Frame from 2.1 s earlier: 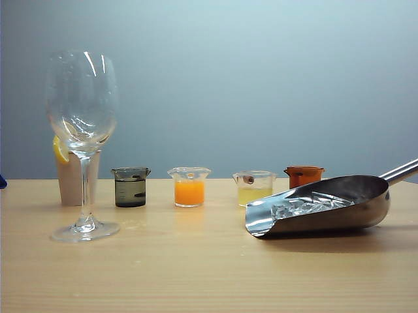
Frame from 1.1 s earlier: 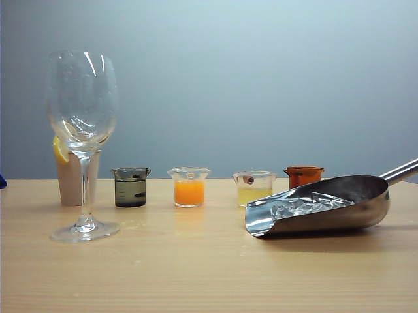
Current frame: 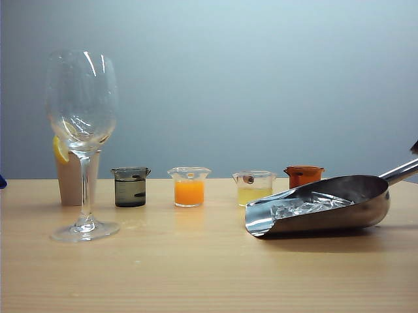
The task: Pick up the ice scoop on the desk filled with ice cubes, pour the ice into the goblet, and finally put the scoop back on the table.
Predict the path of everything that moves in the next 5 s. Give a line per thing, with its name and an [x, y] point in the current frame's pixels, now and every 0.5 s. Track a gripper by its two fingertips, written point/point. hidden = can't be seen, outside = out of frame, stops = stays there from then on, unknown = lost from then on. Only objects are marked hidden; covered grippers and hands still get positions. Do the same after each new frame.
metal ice scoop: [330, 203] [330, 203] [329, 203] [328, 198] [328, 185] [294, 128] [235, 56] [192, 33] [166, 44] [165, 52] [162, 54]
single clear ice cube: [283, 213] [283, 213] [282, 213] [266, 215] [209, 221] [205, 222] stops
robot's left gripper: outside outside outside outside outside outside [42, 25]/[42, 25] [38, 13]/[38, 13] [32, 14]/[32, 14] stops
robot's right gripper: outside [403, 141]/outside [381, 137]/[410, 191] [377, 170]/[380, 177] [389, 179]/[391, 186] [347, 140]/[349, 146] [285, 60]/[286, 65] [217, 58]/[219, 64] [209, 51]/[211, 56] [209, 54]/[211, 60] [206, 56]/[209, 62]

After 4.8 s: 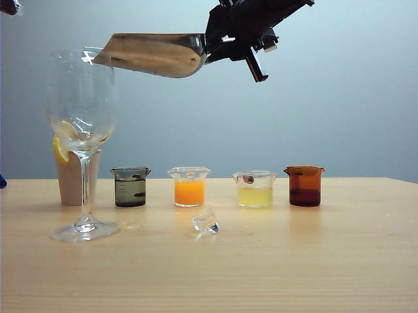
metal ice scoop: [161, 54] [163, 54] [166, 44] [165, 43] [170, 43] [246, 50] [337, 75] [403, 103] [417, 140] [417, 174] [417, 185]
pile of clear ice cubes: hidden hidden [127, 51] [79, 109] [80, 113] stops
robot's left gripper: [31, 16]/[31, 16] [31, 16]/[31, 16] [31, 16]/[31, 16] [29, 18]/[29, 18] [30, 17]/[30, 17] outside outside outside outside outside outside
robot's right gripper: [205, 56]/[207, 62] [204, 54]/[207, 60] [205, 37]/[207, 43] [205, 37]/[207, 43] [207, 37]/[210, 43] [276, 34]/[279, 39] [361, 72]/[364, 77] outside outside outside outside

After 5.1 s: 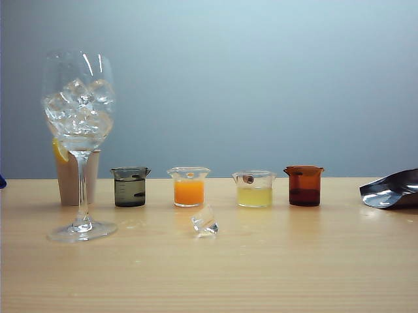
robot's left gripper: outside outside outside outside outside [109, 18]/[109, 18] [94, 103]/[97, 101] [48, 82]/[51, 80] outside outside outside
robot's right gripper: outside outside outside [379, 15]/[381, 16] outside [377, 35]/[379, 36] [387, 87]/[397, 91] [414, 75]/outside outside outside outside

